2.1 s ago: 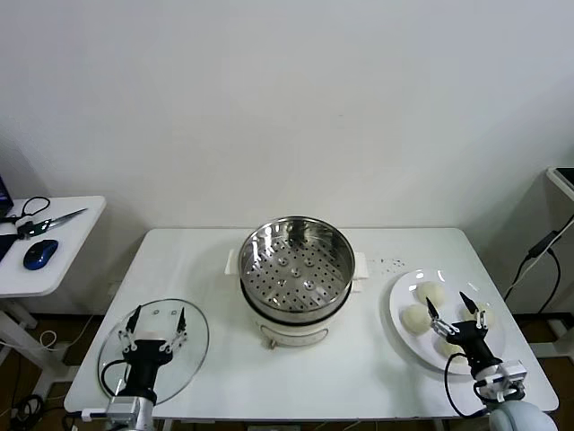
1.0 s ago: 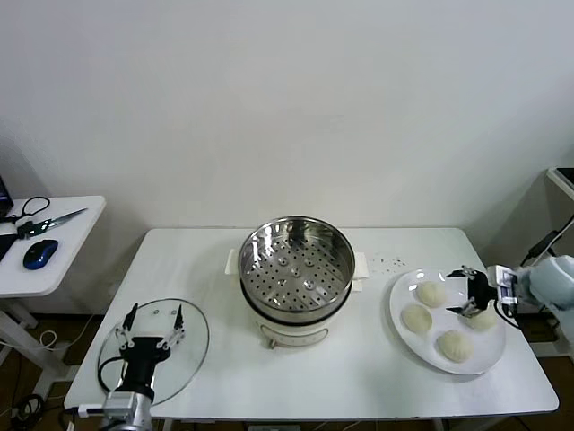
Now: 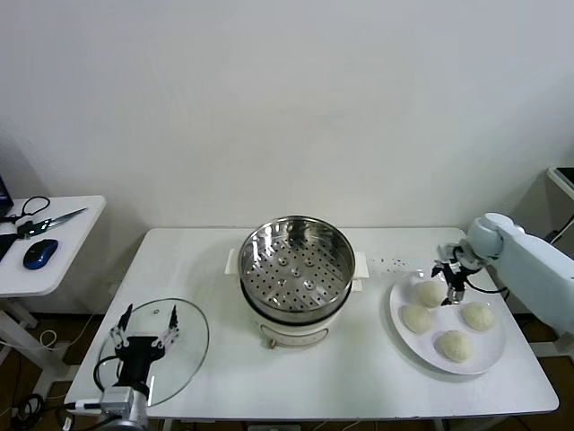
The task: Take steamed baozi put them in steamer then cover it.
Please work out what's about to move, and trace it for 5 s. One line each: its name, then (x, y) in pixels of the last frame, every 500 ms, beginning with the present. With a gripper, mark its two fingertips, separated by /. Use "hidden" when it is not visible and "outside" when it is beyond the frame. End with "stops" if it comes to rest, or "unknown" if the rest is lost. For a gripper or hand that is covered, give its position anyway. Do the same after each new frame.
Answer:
white baozi: (431, 294) (428, 293) (424, 279) (393, 227) (324, 207) (298, 234) (294, 248) stops
robot's left gripper: (131, 304)/(174, 305) (132, 303)/(174, 304) (131, 305)/(173, 306) (134, 307)/(176, 308) (135, 314)/(178, 314) (131, 319)/(174, 319) (128, 322)/(171, 322) stops
robot's right gripper: (432, 280)/(441, 309) (429, 285)/(438, 310) (423, 268)/(433, 291) (374, 203)/(393, 224) (304, 209)/(331, 218) (284, 237)/(310, 238) (281, 252)/(311, 252) (288, 237)/(321, 238) (343, 217)/(370, 239) (402, 266)/(414, 298) (420, 301)/(429, 333)

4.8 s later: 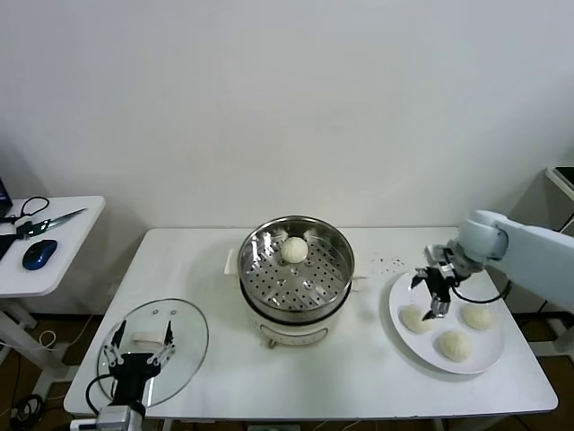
white baozi: (416, 318) (416, 318) (416, 318) (416, 288) (367, 215) (318, 240) (268, 265) (267, 274) stops
robot's left gripper: (125, 320)/(169, 320) (126, 322)/(169, 322) (128, 323)/(171, 323) (131, 321)/(175, 322) (140, 321)/(183, 322) (143, 325)/(185, 326) (140, 331)/(183, 332) (140, 330)/(182, 331) (140, 330)/(182, 331) (137, 325)/(179, 327) (136, 326)/(179, 327)
robot's right gripper: (417, 295)/(427, 327) (419, 304)/(426, 335) (418, 309)/(423, 335) (414, 269)/(419, 294) (359, 202)/(362, 229) (295, 219)/(300, 245) (270, 258)/(275, 284) (267, 262)/(273, 293) (307, 237)/(317, 268) (387, 257)/(400, 290) (443, 313)/(457, 348)

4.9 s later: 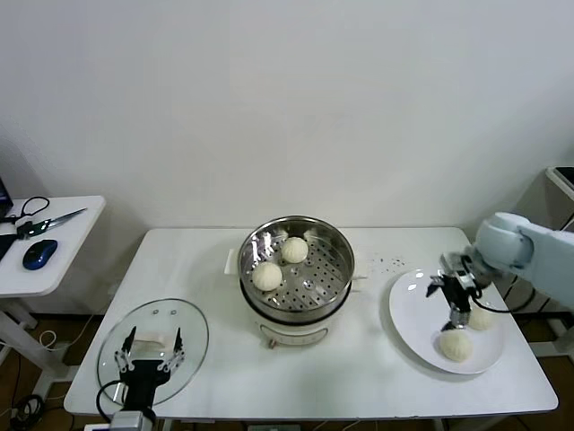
white baozi: (455, 345) (455, 345) (453, 343) (443, 299) (380, 255) (323, 251) (304, 288) (301, 298) stops
robot's left gripper: (136, 326)/(179, 327) (135, 328)/(178, 329) (135, 331)/(178, 332) (134, 334)/(178, 334) (138, 335)/(181, 335) (137, 336)/(179, 337) (134, 338)/(177, 338) stops
robot's right gripper: (435, 304)/(448, 338) (454, 326)/(468, 361) (449, 332)/(461, 362) (436, 294)/(451, 319) (365, 222)/(392, 235) (298, 257)/(328, 258) (290, 299)/(320, 296) (285, 300)/(321, 295) (306, 253)/(341, 264) (398, 235)/(414, 267) (463, 277)/(473, 309)

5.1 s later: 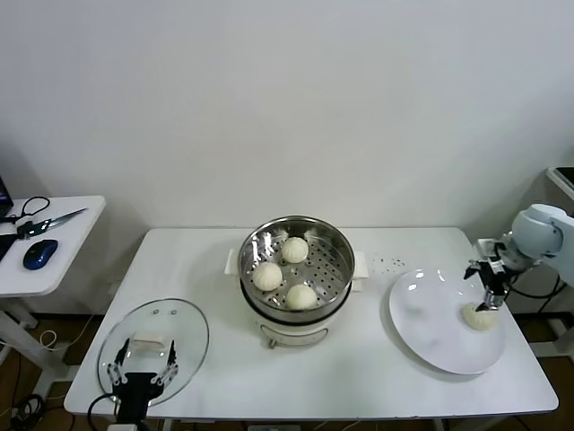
white baozi: (478, 315) (478, 315) (477, 314) (476, 307) (421, 237) (358, 231) (324, 248) (320, 268) stops
robot's left gripper: (129, 338)/(173, 339) (129, 342)/(172, 343) (129, 341)/(173, 343) (130, 341)/(174, 342) (145, 334)/(187, 337) (160, 328)/(201, 333) (161, 327)/(202, 331) (162, 327)/(202, 331) (161, 326)/(201, 330) (153, 324)/(195, 328) (149, 319)/(190, 324)
robot's right gripper: (471, 283)/(481, 315) (485, 301)/(495, 333) (477, 304)/(486, 332) (476, 297)/(482, 321) (420, 227)/(424, 251) (351, 207)/(356, 232) (323, 240)/(328, 264) (322, 256)/(328, 281) (322, 247)/(330, 276) (325, 212)/(329, 245) (340, 193)/(327, 225)

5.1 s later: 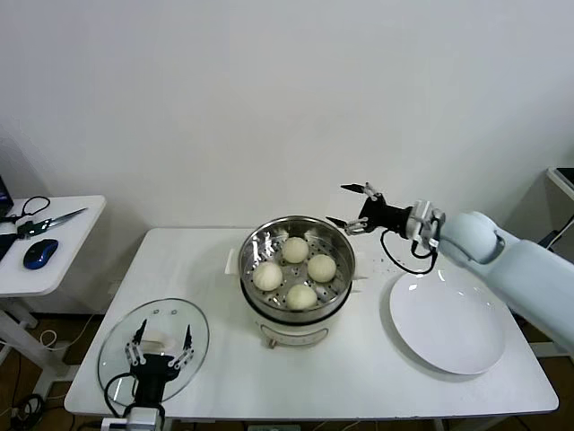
glass lid with white handle: (153, 352) (153, 352) (153, 352) (153, 352) (153, 352) (153, 351) (150, 345) (133, 322) (158, 300) (211, 279) (263, 257)
robot's left gripper: (147, 319)/(189, 324) (139, 307)/(174, 324) (147, 318)/(154, 344) (148, 319)/(149, 344) (148, 311)/(153, 334) (149, 308)/(154, 323) (155, 314)/(156, 316) (138, 293)/(139, 296) (128, 255)/(130, 257) (195, 232)/(196, 235) (259, 218)/(259, 221)
robot's right gripper: (345, 191)/(329, 222) (392, 208)/(362, 227) (434, 248)/(401, 259) (446, 261)/(412, 271) (447, 269)/(413, 279) (442, 274)/(408, 285) (441, 275)/(408, 286) (441, 274)/(408, 284) (438, 272)/(406, 282) (438, 273)/(406, 283) (448, 278)/(414, 287)

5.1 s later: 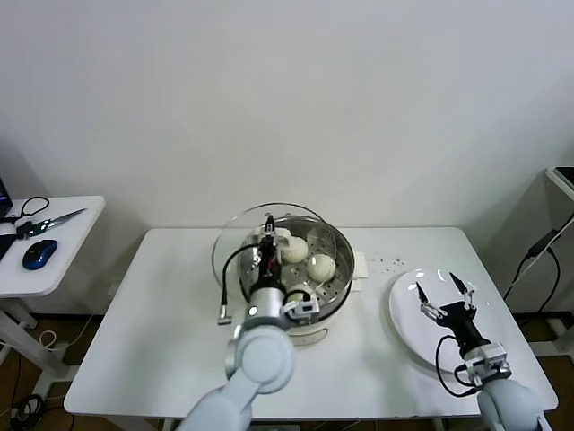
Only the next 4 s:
glass lid with white handle: (274, 253) (282, 257) (291, 260) (296, 262) stops
robot's left gripper: (267, 217)/(268, 219) (291, 220)/(291, 223) (295, 222)/(295, 225) (296, 226)/(296, 229) (294, 227)/(294, 232) (284, 221)/(287, 242) (254, 224)/(265, 251) (175, 251)/(207, 270) (147, 280)/(188, 285)
robot's right gripper: (450, 279)/(416, 288) (456, 281)/(422, 290) (458, 282)/(423, 291) (457, 282)/(423, 290) (457, 282)/(423, 290) (455, 278)/(421, 287) (455, 276)/(421, 284) (447, 282)/(414, 291) (438, 287)/(406, 296)

